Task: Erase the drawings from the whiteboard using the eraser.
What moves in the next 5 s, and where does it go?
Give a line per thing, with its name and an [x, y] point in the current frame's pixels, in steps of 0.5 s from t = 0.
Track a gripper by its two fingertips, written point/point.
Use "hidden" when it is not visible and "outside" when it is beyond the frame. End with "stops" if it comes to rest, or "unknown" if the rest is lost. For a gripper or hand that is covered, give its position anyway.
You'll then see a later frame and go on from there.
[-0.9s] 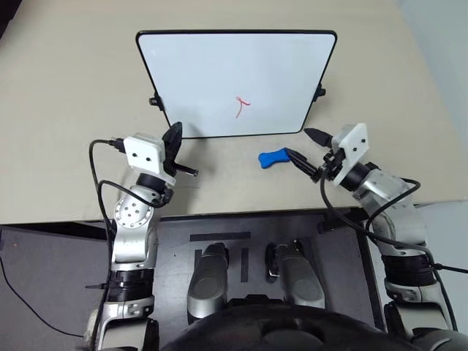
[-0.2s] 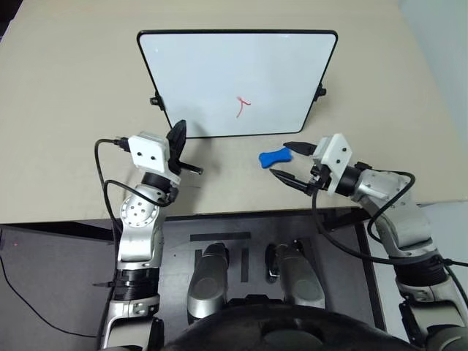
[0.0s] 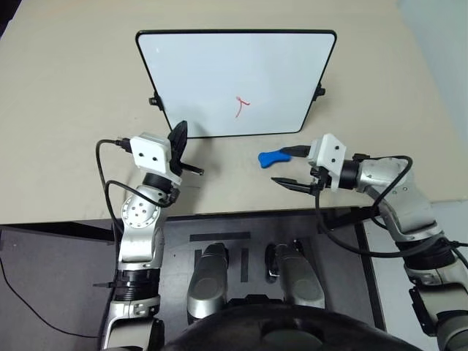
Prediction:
blue bone-shaped eraser: [275, 157] [275, 157] [275, 157] [273, 157] [263, 144] [248, 125] [238, 114] [240, 112] [243, 110] [243, 102] [235, 107]
right gripper: [271, 178]/[279, 151] [278, 170]/[277, 144] [272, 168]/[270, 146] [270, 159]/[270, 152] [259, 145]/[259, 140] [244, 127]/[243, 121] [235, 116]/[234, 109] [238, 114]/[237, 107] [240, 111]/[240, 104] [240, 102]/[240, 95] [233, 107]/[233, 99]

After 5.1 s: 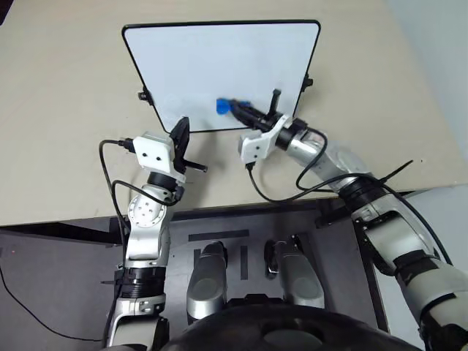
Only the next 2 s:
blue bone-shaped eraser: [233, 108] [231, 106] [239, 106] [260, 123] [281, 141]
right gripper: [231, 108]/[231, 100] [229, 106]/[229, 98] [236, 107]/[237, 98] [259, 129]/[265, 111] [281, 151]/[292, 124]

